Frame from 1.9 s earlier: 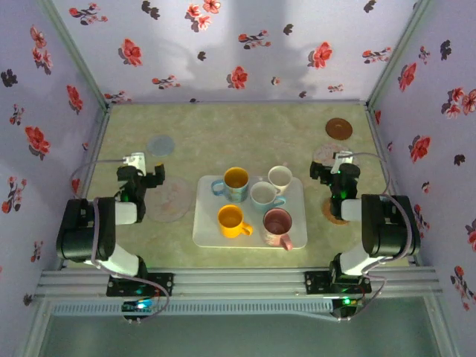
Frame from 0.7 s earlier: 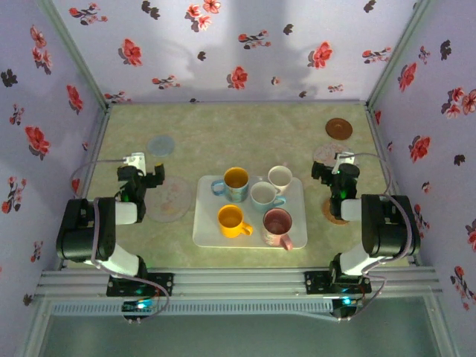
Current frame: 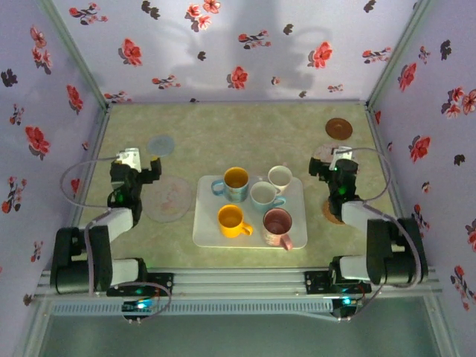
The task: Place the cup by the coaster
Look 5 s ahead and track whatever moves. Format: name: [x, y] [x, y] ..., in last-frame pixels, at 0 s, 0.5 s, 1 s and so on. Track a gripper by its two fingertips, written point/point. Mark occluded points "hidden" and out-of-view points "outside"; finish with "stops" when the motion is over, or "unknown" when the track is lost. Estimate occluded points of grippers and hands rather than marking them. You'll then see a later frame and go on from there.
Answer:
blue-gray round coaster: [161, 145] [161, 145] [161, 145] [161, 145] [161, 145] [161, 145] [161, 145] [161, 145] [170, 145] [185, 146] [201, 147]
robot's left gripper: [126, 159]/[153, 157] [114, 130]/[144, 127] [119, 131]/[148, 127] [143, 146]/[170, 143] [156, 141]/[171, 139] [158, 139]/[162, 138] [156, 144]/[156, 144] [158, 146]/[158, 146] [161, 145]/[161, 145] [175, 146]/[176, 146] [199, 147]/[200, 147]
robot's right gripper: [318, 158]/[343, 162] [332, 134]/[359, 143] [314, 133]/[340, 138] [287, 141]/[312, 141] [269, 149]/[293, 148] [266, 150]/[289, 148] [261, 149]/[284, 147] [254, 151]/[276, 148] stops

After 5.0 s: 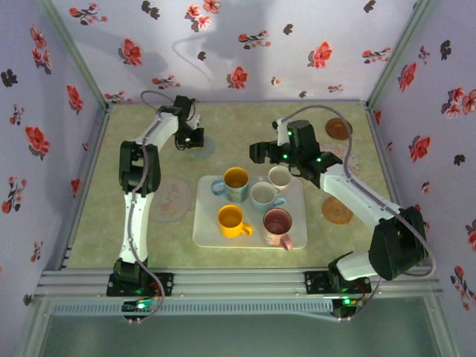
robot's left gripper: [201, 147]/[201, 147] [207, 148]/[208, 148] [208, 149]/[211, 148] [209, 147]/[214, 146] [202, 130]/[215, 128] [171, 130]/[196, 129] [141, 173]/[168, 169] [133, 194]/[159, 185] [139, 200]/[161, 189] [140, 205]/[161, 194] [142, 204]/[157, 197]
robot's right gripper: [252, 149]/[275, 145] [253, 149]/[277, 145] [254, 150]/[277, 146] [254, 150]/[277, 146] [254, 148]/[278, 142] [252, 162]/[277, 152] [241, 180]/[264, 166] [233, 186]/[255, 172] [231, 187]/[253, 174] [230, 183]/[252, 170] [230, 181]/[254, 169]

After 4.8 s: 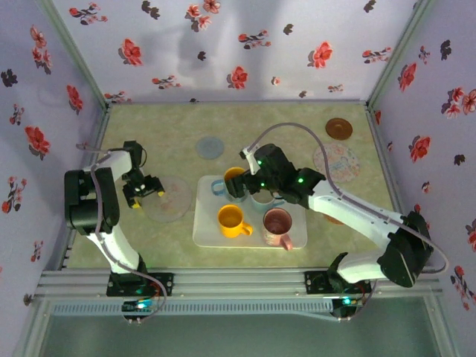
pale pink round coaster: [167, 199] [168, 199] [169, 195] [170, 178] [171, 161] [173, 149] [177, 147] [177, 150] stops
robot's left gripper: [141, 205]/[159, 196] [144, 203]/[156, 197] [153, 193]/[156, 192] [156, 172]/[157, 172] [162, 150]/[163, 149] [165, 136]/[166, 136] [168, 133]/[169, 132] [165, 140]/[166, 140] [163, 144]/[164, 143] [162, 139]/[163, 138] [159, 141]/[160, 141]

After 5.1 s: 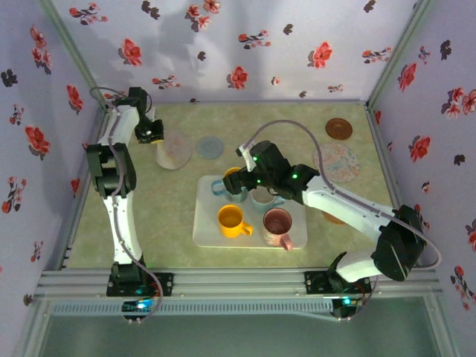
robot's left gripper: [159, 141]/[160, 141] [152, 144]/[160, 142] [147, 146]/[164, 140] [139, 131]/[161, 124] [147, 112]/[171, 110] [170, 115]/[191, 125] [193, 139]/[210, 152] [197, 141]/[213, 156] [199, 145]/[215, 159] stops
robot's right gripper: [228, 179]/[251, 166] [227, 177]/[250, 164] [225, 174]/[248, 161] [224, 167]/[247, 154] [248, 138]/[276, 129] [291, 131]/[320, 131] [311, 140]/[336, 146] [314, 156]/[334, 161] [311, 157]/[329, 161] [314, 160]/[327, 162] [320, 162]/[323, 162]

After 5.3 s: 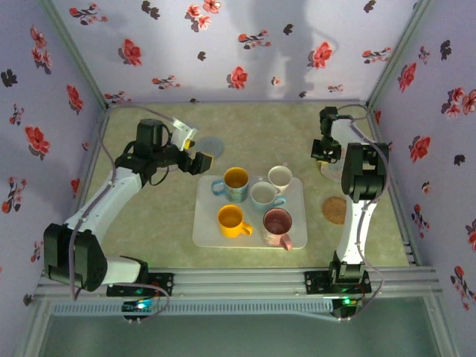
floral patterned round coaster: [339, 162] [330, 161] [308, 152] [291, 150] [278, 149] [267, 148] [261, 148] [257, 147] [255, 147] stops
robot's left gripper: [195, 144]/[213, 157] [192, 143]/[210, 156] [189, 141]/[208, 153] [185, 139]/[204, 150] [184, 140]/[203, 150] stops
robot's right gripper: [321, 162]/[322, 162] [313, 156]/[313, 156] [295, 141]/[295, 141] [275, 141]/[276, 141] [262, 142]/[262, 142] [249, 145]/[249, 145] [241, 143]/[242, 143] [239, 145]/[239, 145] [237, 144]/[239, 146] [230, 141]/[239, 145] [227, 132]/[242, 139]

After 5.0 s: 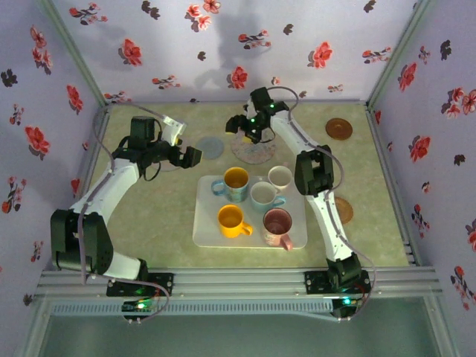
woven tan round coaster: [337, 210] [337, 210] [337, 210] [337, 210] [337, 210] [337, 210] [337, 210] [336, 209] [332, 200] [327, 190] [324, 184]
robot's left gripper: [182, 142]/[201, 152] [183, 129]/[202, 142] [201, 129]/[219, 147] [218, 148]/[232, 170] [230, 160]/[241, 183] [237, 166]/[249, 188] [241, 167]/[252, 188] [244, 162]/[256, 182] [244, 161]/[257, 181] [245, 155]/[258, 175] [245, 149]/[260, 168]
robot's right gripper: [227, 133]/[241, 140] [231, 112]/[252, 118] [253, 122]/[277, 126] [289, 157]/[309, 161] [322, 193]/[333, 197] [336, 210]/[336, 210] [339, 211]/[339, 212] [335, 210]/[335, 211] [330, 202]/[331, 202] [323, 184]/[323, 184] [315, 173]/[315, 173]

